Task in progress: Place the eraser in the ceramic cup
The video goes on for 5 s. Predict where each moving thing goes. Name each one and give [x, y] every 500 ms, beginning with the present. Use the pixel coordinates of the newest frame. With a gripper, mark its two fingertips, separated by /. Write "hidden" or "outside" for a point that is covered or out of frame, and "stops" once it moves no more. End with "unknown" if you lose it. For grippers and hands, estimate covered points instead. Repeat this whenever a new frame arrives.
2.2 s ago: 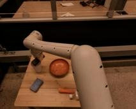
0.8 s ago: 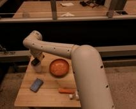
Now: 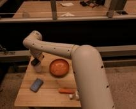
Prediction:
robot's right gripper: [41, 60]/[36, 57] [40, 60]/[37, 58] [41, 61]/[36, 58] [41, 61]/[35, 57] [41, 61]/[35, 57] [41, 61]/[35, 58] [41, 62]/[35, 58] [41, 62]/[35, 58] [41, 62]/[35, 57] stops

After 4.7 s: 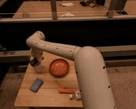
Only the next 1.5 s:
black eraser: [37, 61] [36, 63] stops
robot's right gripper: [41, 62]/[34, 57] [42, 62]/[33, 56] [42, 63]/[32, 55] [42, 63]/[32, 55]

